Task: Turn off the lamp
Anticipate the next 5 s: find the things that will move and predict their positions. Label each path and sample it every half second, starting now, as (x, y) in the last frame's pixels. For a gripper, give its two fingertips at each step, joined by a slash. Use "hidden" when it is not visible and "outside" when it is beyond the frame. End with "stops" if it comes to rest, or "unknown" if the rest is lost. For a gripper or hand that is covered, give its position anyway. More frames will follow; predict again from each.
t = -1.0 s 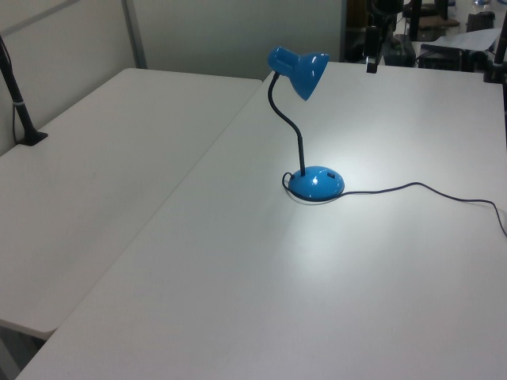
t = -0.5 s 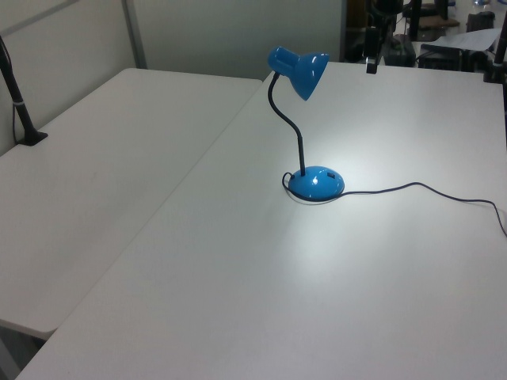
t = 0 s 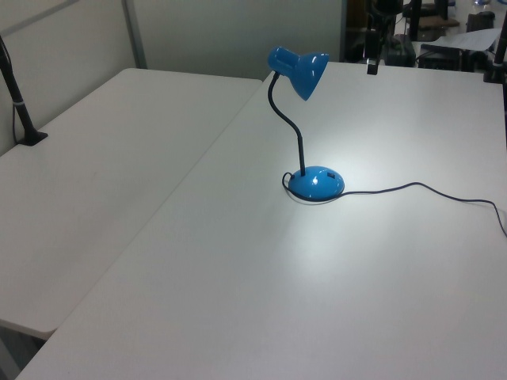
gripper: (381, 59)/(371, 73) (375, 73)/(375, 73) (375, 73)/(375, 73) (381, 86)/(381, 86) (378, 124)/(378, 124) (363, 150)/(363, 150) (350, 167)/(350, 167) (343, 171)/(343, 171) (338, 175)/(338, 176) stops

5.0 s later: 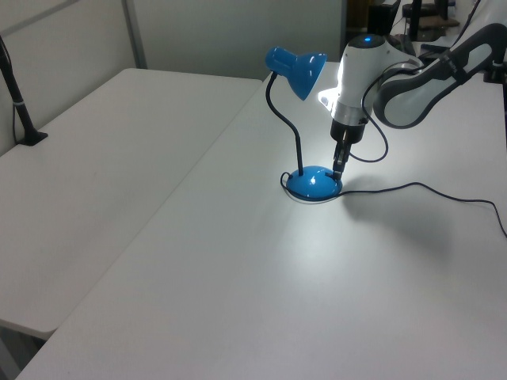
gripper: (336, 177)/(336, 177) (335, 177)/(335, 177) (334, 176)/(334, 176) (334, 175)/(334, 176) (334, 175)/(334, 176) (334, 171)/(334, 171) (332, 171)/(331, 171) (332, 173)/(332, 174) (350, 177)/(350, 177) (372, 141)/(372, 141) (370, 82)/(367, 89)

